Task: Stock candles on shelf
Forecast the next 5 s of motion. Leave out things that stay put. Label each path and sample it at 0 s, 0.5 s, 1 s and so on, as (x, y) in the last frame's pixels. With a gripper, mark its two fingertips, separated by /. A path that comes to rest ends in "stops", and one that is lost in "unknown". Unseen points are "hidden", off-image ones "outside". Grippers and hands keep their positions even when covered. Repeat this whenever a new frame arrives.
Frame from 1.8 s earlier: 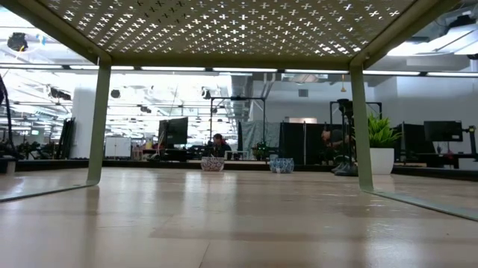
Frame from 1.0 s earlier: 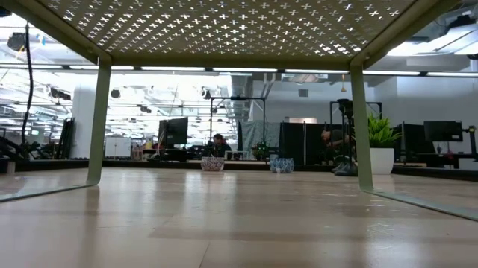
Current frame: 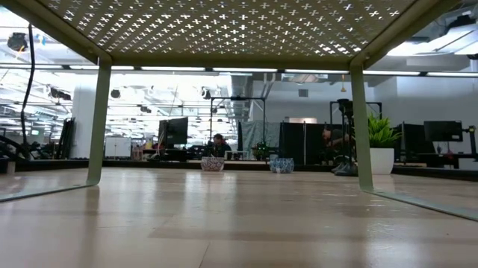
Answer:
right gripper: outside outside outside outside outside outside outside outside outside (347, 69)/(364, 76) (333, 85)/(351, 90)

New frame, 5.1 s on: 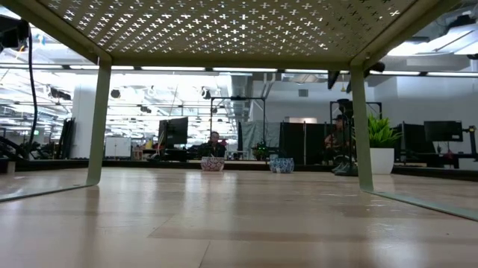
right gripper: (329, 89)/(347, 93) (332, 95)/(349, 97) (332, 99)/(350, 101) (331, 109)/(352, 109) (338, 109)/(347, 110) (340, 110)/(345, 110) (340, 109)/(345, 109) outside (288, 92)/(299, 97) (298, 100)/(306, 104) outside

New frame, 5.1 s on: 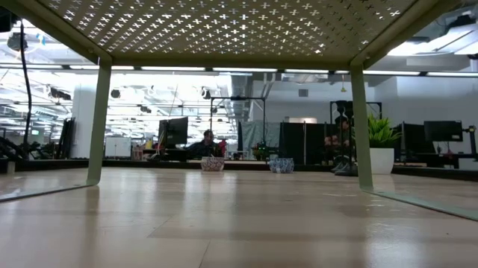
slim black candlestick: (342, 137) (342, 137) (342, 137) (342, 137) (342, 137) (342, 137) (342, 137) (342, 137) (342, 137) (342, 136) (340, 121)
right gripper: outside (376, 86)/(379, 87) (335, 85)/(358, 88) (327, 93)/(346, 99) (334, 91)/(353, 96) (335, 96)/(353, 101) (332, 105)/(352, 109) (328, 110)/(348, 115) (325, 111)/(343, 115) (325, 113)/(338, 116) (326, 106)/(333, 107)

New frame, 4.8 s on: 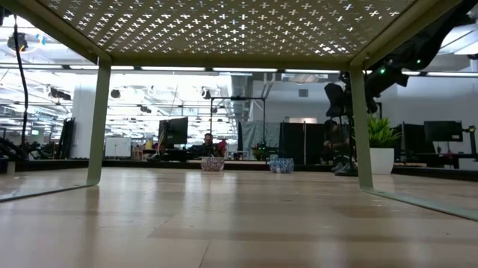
slim black candlestick: (341, 134) (339, 102) hidden hidden hidden hidden hidden hidden hidden hidden hidden
right gripper: (326, 115)/(334, 117) (326, 92)/(332, 93) outside outside outside outside outside outside outside outside outside

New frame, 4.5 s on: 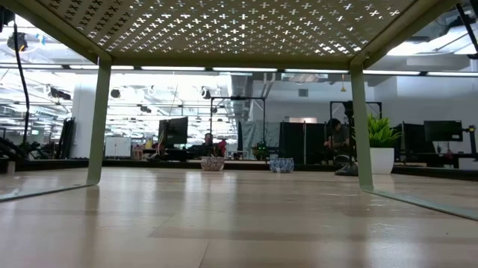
black candlestick with wide base: (350, 139) (350, 139) (350, 139) (350, 139) (350, 139) (350, 139) (350, 139) (350, 139) (350, 139) (350, 139) (342, 132)
right gripper: outside outside outside outside outside (365, 107)/(384, 111) (360, 125)/(377, 128) (352, 134)/(368, 137) (345, 135)/(359, 138) (337, 137)/(351, 140) (333, 131)/(338, 133)

